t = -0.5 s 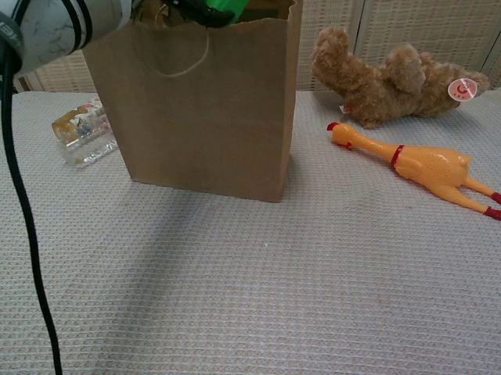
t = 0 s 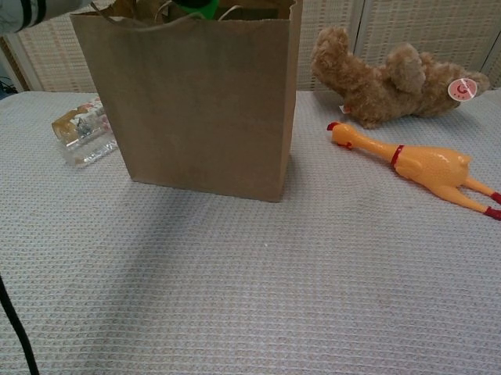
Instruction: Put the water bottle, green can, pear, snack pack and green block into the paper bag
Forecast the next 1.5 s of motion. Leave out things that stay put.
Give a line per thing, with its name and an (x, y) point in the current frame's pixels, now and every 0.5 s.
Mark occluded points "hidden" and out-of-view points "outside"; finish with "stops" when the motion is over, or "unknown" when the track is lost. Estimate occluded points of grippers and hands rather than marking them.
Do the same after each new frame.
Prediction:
green block: (199, 5) (202, 21) hidden hidden

